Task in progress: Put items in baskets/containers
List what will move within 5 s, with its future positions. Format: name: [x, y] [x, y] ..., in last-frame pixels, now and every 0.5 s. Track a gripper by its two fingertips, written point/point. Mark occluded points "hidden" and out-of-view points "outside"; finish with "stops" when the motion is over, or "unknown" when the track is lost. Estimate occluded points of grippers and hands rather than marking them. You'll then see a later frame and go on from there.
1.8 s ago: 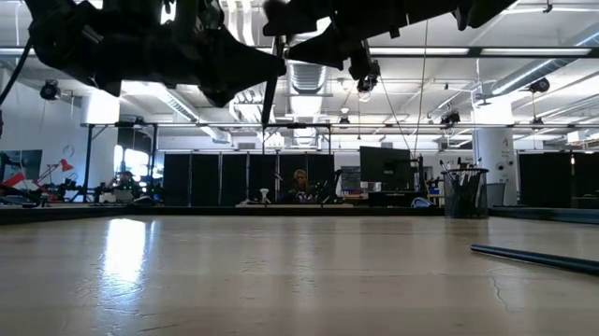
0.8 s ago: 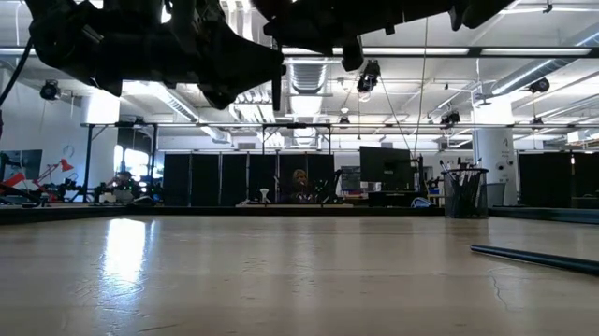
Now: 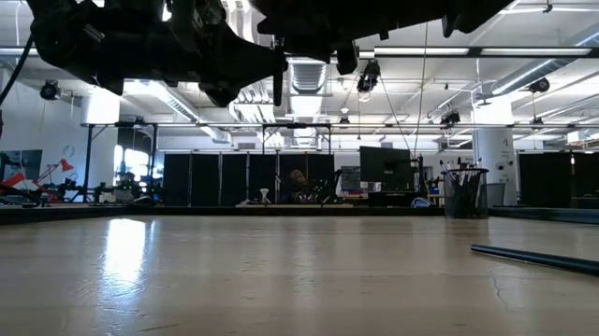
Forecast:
black makeup brush: [278, 68] [289, 65] [424, 91] [454, 132] [461, 167] [458, 180] stops
thin black brush: [543, 260] [543, 260] [543, 260] [543, 260] [543, 260] [543, 260] [543, 260] [543, 260] [543, 260] [543, 260] [507, 252]
robot's left gripper: [283, 65]/[282, 62] [281, 82]/[281, 73] [264, 95]/[263, 86] [264, 97]/[264, 91] [263, 102]/[263, 96] [260, 108]/[259, 103] [254, 114]/[252, 109] [253, 112]/[252, 111] [251, 116]/[251, 116] [250, 121]/[250, 121] [242, 150]/[241, 147]
robot's right gripper: [260, 29]/[271, 44] [271, 27]/[273, 29] [406, 70]/[408, 70] [447, 120]/[449, 120] [453, 153]/[458, 152] [448, 145]/[460, 143] [428, 116]/[428, 116] [465, 154]/[465, 154] outside outside outside

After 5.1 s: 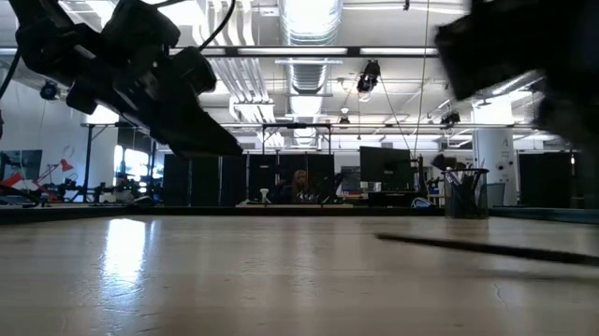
thin black brush: [498, 250] [391, 195] [284, 140] [244, 161] [220, 200] [267, 216] [332, 225] [376, 227] [335, 198] [295, 170] [268, 118]
robot's left gripper: [238, 152]/[236, 146] [212, 154]/[205, 134] [220, 141]/[216, 117] [221, 147]/[218, 126] [226, 146]/[226, 146] [218, 145]/[218, 145] [211, 185]/[208, 180] [212, 185]/[209, 180] [213, 183]/[210, 178] [211, 126]/[210, 125] [227, 94]/[221, 84]
robot's right gripper: outside [372, 161]/[372, 161] [327, 135]/[326, 134] [300, 120]/[300, 119] [319, 88]/[317, 81] [329, 101]/[336, 98] [311, 177]/[327, 178] [355, 232]/[370, 229] [354, 238]/[358, 237] [286, 165]/[286, 165] [240, 44]/[240, 44]

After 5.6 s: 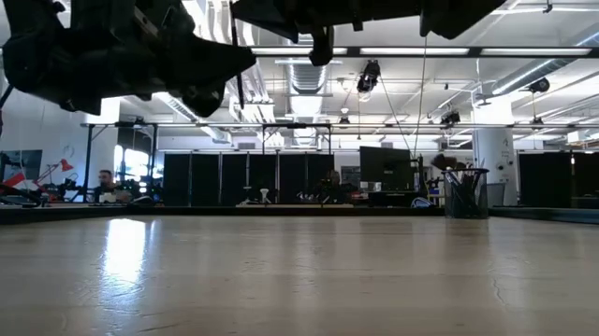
thin black brush: [237, 55] [236, 94] [237, 95] [269, 87] [405, 82] [469, 132] [467, 159] [461, 189] stops
robot's left gripper: [253, 58]/[252, 56] [250, 100]/[250, 100] [251, 101]/[251, 100] [252, 112]/[251, 106] [222, 106]/[220, 100] [210, 105]/[210, 105] [194, 106]/[194, 106] [187, 101]/[187, 101] [176, 104]/[176, 104] [158, 98]/[158, 98] [153, 102]/[153, 102]
robot's right gripper: [234, 10]/[234, 10] [249, 51]/[257, 59] [228, 54]/[240, 67] [247, 63]/[248, 63] [392, 60]/[392, 60] [461, 104]/[461, 104] [463, 135]/[463, 135] [459, 147]/[467, 148] [445, 135]/[450, 135] [400, 99]/[400, 99] [438, 70]/[438, 70]

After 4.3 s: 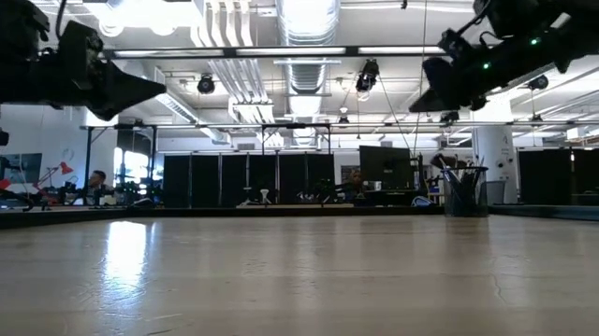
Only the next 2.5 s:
robot's left gripper: [166, 97]/[166, 97] [154, 101]/[154, 101] [154, 103]/[154, 103] [159, 107]/[159, 107] stops
robot's right gripper: [414, 116]/[414, 116] [412, 83]/[412, 83] [470, 64]/[470, 64] [457, 97]/[457, 97] [457, 107]/[457, 107] [457, 107]/[457, 107]

